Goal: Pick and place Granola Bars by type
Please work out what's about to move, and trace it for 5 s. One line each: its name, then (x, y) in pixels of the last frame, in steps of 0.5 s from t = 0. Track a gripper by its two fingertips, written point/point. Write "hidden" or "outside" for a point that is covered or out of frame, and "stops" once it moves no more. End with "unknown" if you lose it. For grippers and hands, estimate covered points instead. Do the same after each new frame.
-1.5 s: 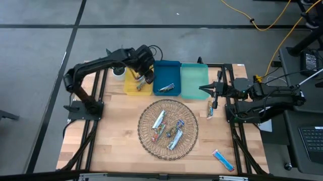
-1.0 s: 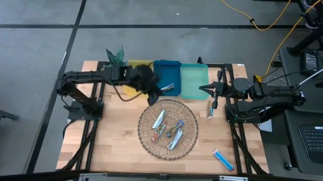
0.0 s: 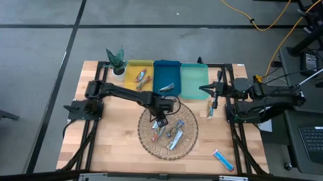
silver-backed blue and orange granola bar: (159, 120) (159, 119) (158, 119) (160, 107) (164, 79) (166, 78) (167, 79) (167, 79) (167, 79) (166, 79) (179, 70)
robot's left gripper: (160, 114)/(162, 118) (160, 115)/(163, 121) (160, 117)/(161, 119) (164, 103)/(165, 104) (166, 77)/(167, 77) (168, 74)/(169, 74) (169, 76)/(170, 77) (169, 76)/(170, 77) (169, 76)/(170, 78) (163, 77)/(166, 83) (162, 79)/(164, 86)
robot's right gripper: (199, 88)/(199, 87) (199, 88)/(199, 87) (199, 88)/(199, 87) (198, 85)/(199, 84) (189, 88)/(189, 83) (182, 90)/(179, 82) (169, 87)/(166, 80) (163, 88)/(160, 82) (163, 86)/(162, 85) (163, 88)/(163, 87) (173, 80)/(173, 79)

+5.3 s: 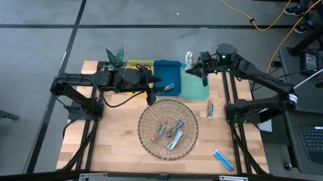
silver-backed blue and orange granola bar: (189, 63) (195, 64) (201, 65) (199, 68) (197, 74) (198, 79) (196, 82) (194, 84) stops
robot's left gripper: (162, 80)/(165, 87) (163, 80)/(165, 87) (163, 80)/(165, 87) (163, 80)/(165, 87) (163, 82)/(165, 88) (168, 88)/(170, 95) (168, 88)/(170, 95) (168, 89)/(170, 95) (168, 86)/(170, 93) stops
robot's right gripper: (186, 71)/(186, 70) (201, 71)/(202, 69) (203, 73)/(203, 72) (198, 75)/(199, 74) (198, 83)/(198, 82) (198, 86)/(199, 86) (196, 87)/(199, 84) (197, 82)/(200, 78) (204, 85)/(209, 81) (211, 94)/(216, 91) (214, 100)/(220, 98)

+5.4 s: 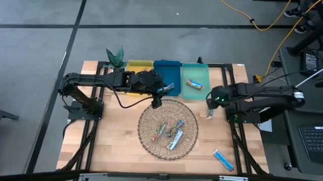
orange and blue granola bar: (210, 110) (210, 110) (210, 110) (209, 108) (208, 107) (206, 103) (203, 94) (205, 83) (207, 71) (207, 64) (204, 60)
robot's right gripper: (211, 106)/(217, 105) (208, 109)/(214, 108) (209, 111)/(215, 110) (209, 111)/(211, 110) (208, 113)/(209, 112) (206, 106)/(207, 105) (203, 96)/(204, 95) (204, 85)/(205, 84) (208, 73)/(209, 72) (204, 65)/(205, 63) (204, 59)/(204, 58)

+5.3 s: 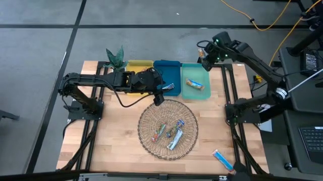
orange and blue granola bar: (203, 57) (199, 63) (199, 71) (199, 78) stops
robot's right gripper: (204, 60)/(205, 59) (200, 66)/(201, 65) (200, 75)/(201, 74) (200, 80)/(200, 79) (199, 80)/(201, 78) (199, 78)/(202, 74) (204, 83)/(207, 80) (209, 93)/(212, 89) (212, 108)/(214, 104) (215, 126)/(217, 122) (216, 145)/(219, 140)

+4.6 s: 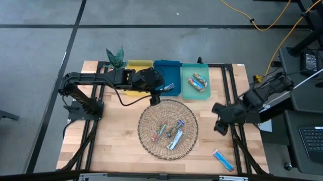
blue and pink granola bar: (223, 160) (223, 160) (223, 160) (223, 160) hidden hidden hidden hidden (217, 138) (208, 125) (193, 103)
robot's right gripper: (215, 130)/(217, 126) (217, 147)/(220, 143) (222, 158)/(226, 154) (221, 162)/(228, 154) (219, 163)/(226, 154) (218, 165)/(223, 158) (219, 163)/(221, 160) (221, 157)/(222, 156) (218, 143)/(218, 141) (206, 126)/(206, 125) (191, 103)/(191, 102)

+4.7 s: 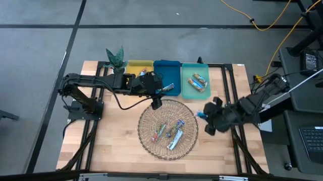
blue and pink granola bar: (203, 116) (187, 95) (180, 79) (178, 72) (175, 72) (172, 73) (173, 72) (167, 69) (157, 63) (149, 55) (144, 49)
robot's left gripper: (164, 88)/(166, 94) (165, 87)/(167, 93) (170, 84)/(171, 91) (174, 71)/(177, 82) (177, 70)/(180, 80) (176, 73)/(178, 78) (177, 76)/(177, 77) (175, 74)/(176, 76) (165, 67)/(166, 69) (151, 56)/(152, 58) (145, 49)/(146, 50)
robot's right gripper: (200, 117)/(201, 115) (186, 97)/(186, 95) (179, 80)/(180, 79) (177, 73)/(177, 71) (171, 74)/(171, 73) (170, 74)/(170, 72) (170, 73)/(170, 71) (172, 75)/(171, 69) (184, 75)/(183, 67) (204, 80)/(203, 74) (213, 83)/(213, 78)

